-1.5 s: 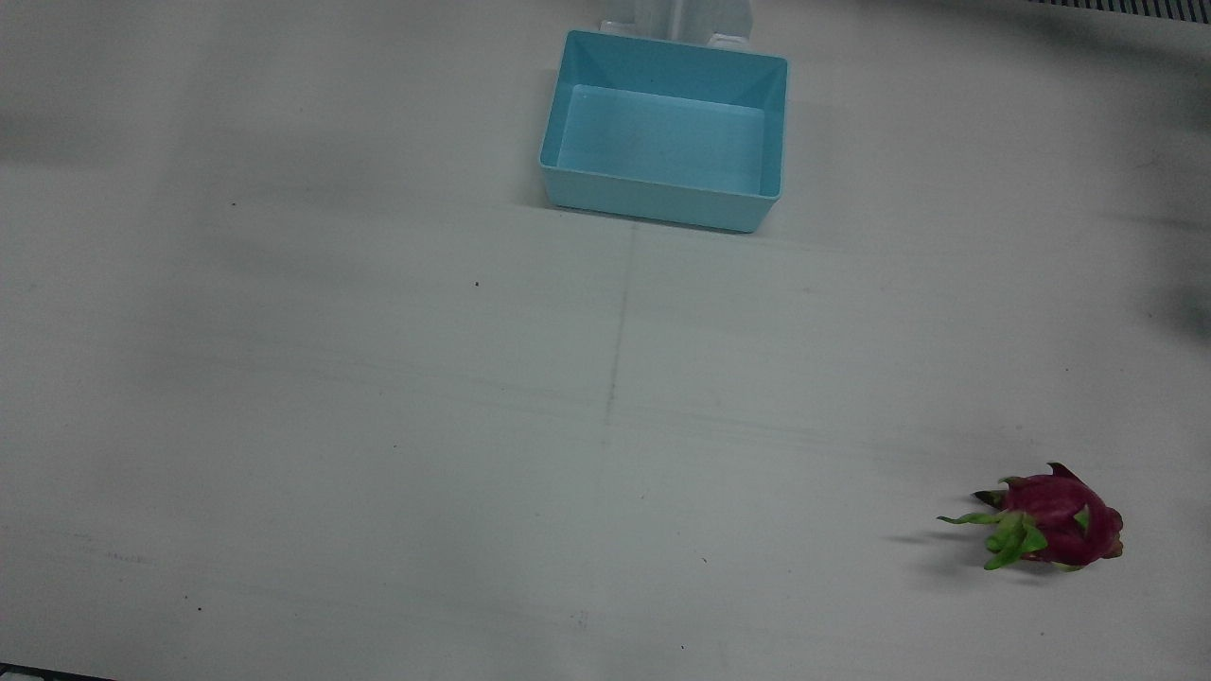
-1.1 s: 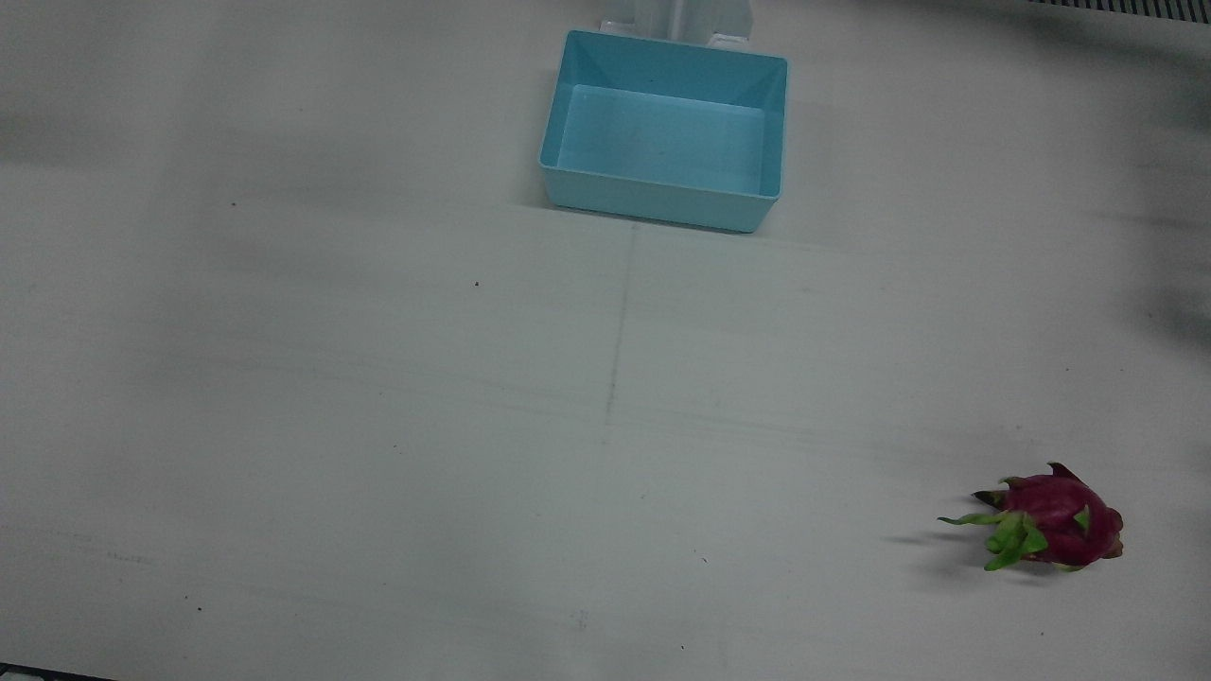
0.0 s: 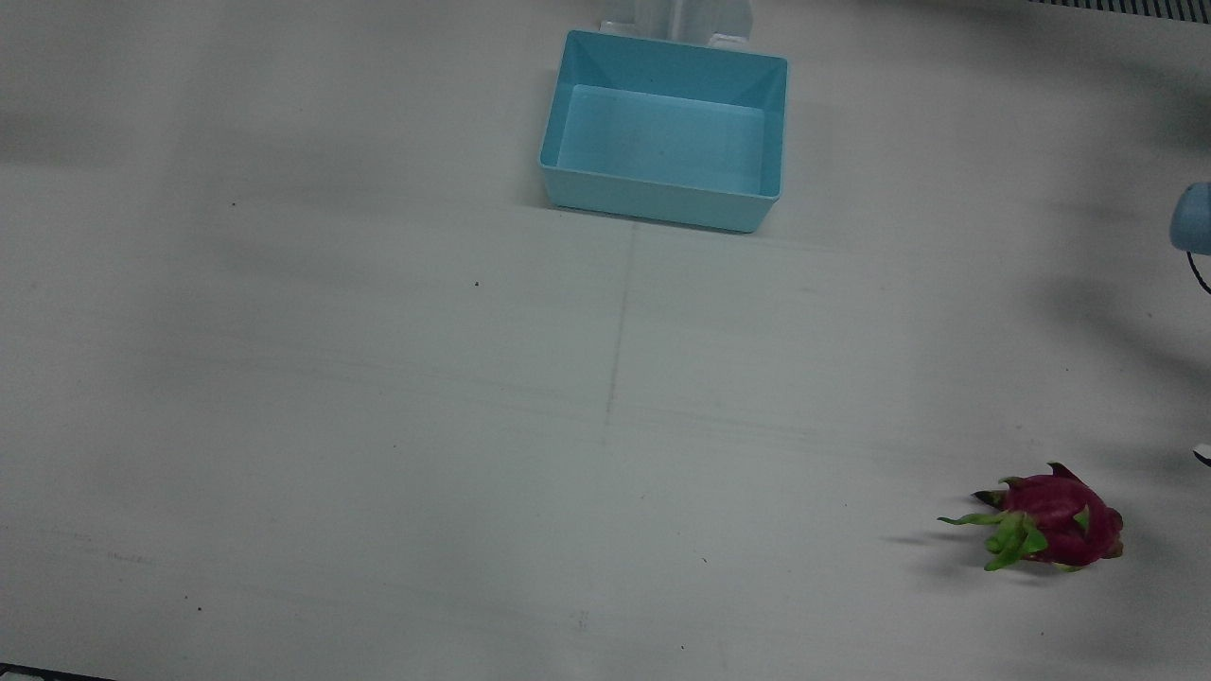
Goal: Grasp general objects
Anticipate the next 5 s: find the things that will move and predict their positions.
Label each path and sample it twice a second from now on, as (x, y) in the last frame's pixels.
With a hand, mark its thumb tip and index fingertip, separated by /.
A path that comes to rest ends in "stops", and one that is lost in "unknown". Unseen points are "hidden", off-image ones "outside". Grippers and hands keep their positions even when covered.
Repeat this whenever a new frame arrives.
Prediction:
five-fingered robot hand: (1196, 450)/(1209, 556) (1153, 446)/(1154, 549) (1109, 442)/(1096, 543) (1066, 437)/(1038, 536) (1113, 447)/(1098, 543) (1137, 449)/(1130, 545) (1133, 444)/(1125, 542) (1097, 443)/(1073, 538) (1101, 439)/(1077, 530) (1121, 433)/(1103, 520) (1095, 436)/(1072, 519)

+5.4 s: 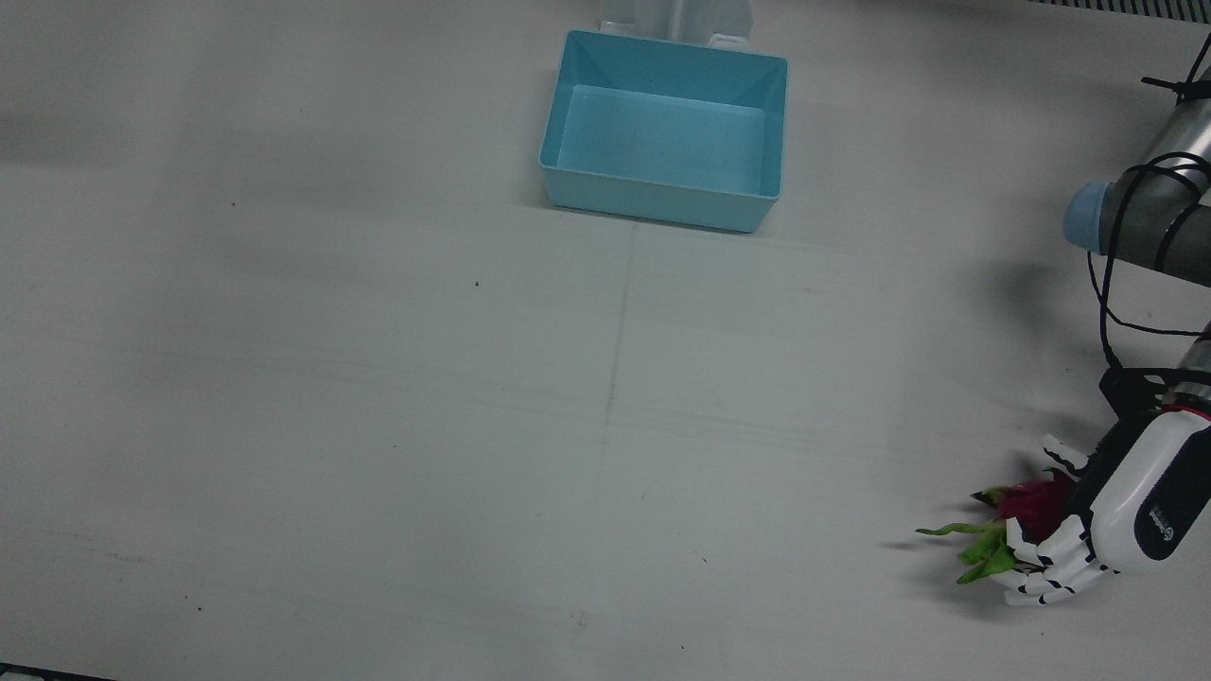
pink dragon fruit: (1035, 522) (1033, 523) (1032, 524) (1031, 524) (1029, 524) (1003, 497) (977, 469) (936, 426) (823, 308) (691, 158) (626, 60)
five-fingered robot hand: (1046, 443)/(1012, 522) (1047, 447)/(1007, 528) (1048, 451)/(1003, 533) (1048, 451)/(999, 539) (1046, 448)/(997, 545) (1024, 421)/(973, 514) (1001, 393)/(949, 483) (967, 353)/(908, 434) (882, 252)/(789, 297) (762, 126)/(656, 140) (704, 46)/(592, 36)

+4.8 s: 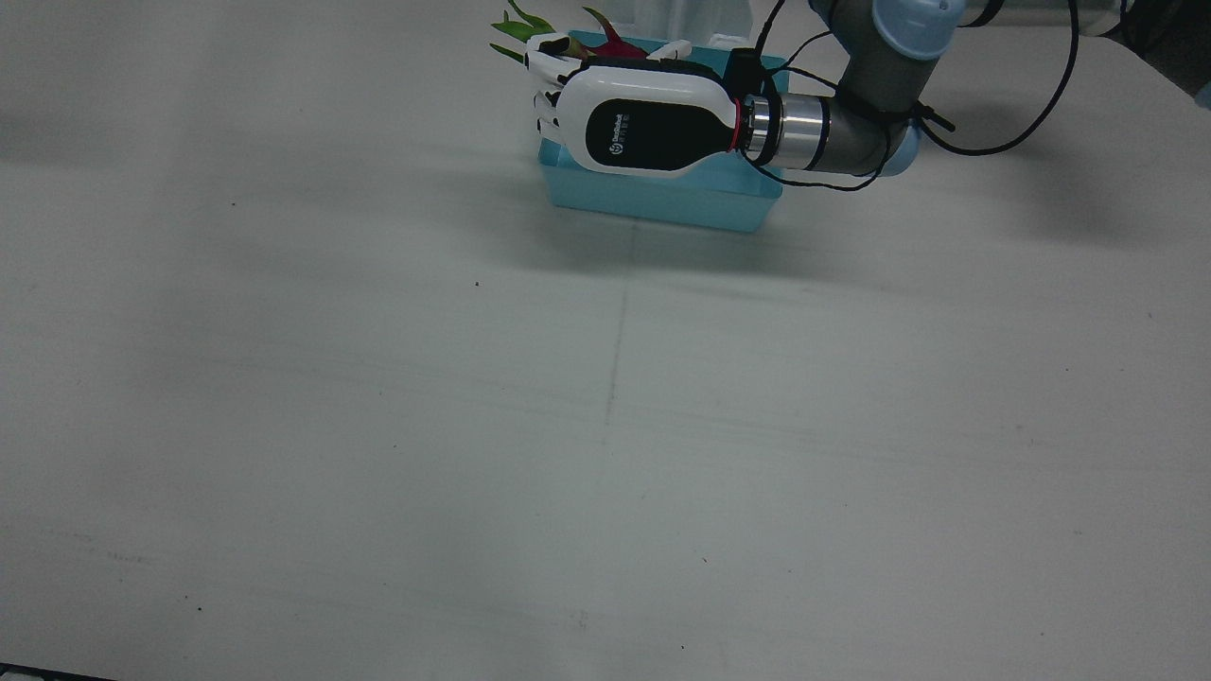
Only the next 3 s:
pink dragon fruit: (605, 61) (664, 60) (712, 64) (681, 107) (694, 114) (687, 114) (680, 114)
five-fingered robot hand: (685, 45)/(570, 38) (740, 48)/(633, 34) (781, 47)/(683, 27) (708, 10)/(631, 1) (742, 42)/(681, 34) (902, 202)/(870, 229) (1062, 363)/(1058, 423)

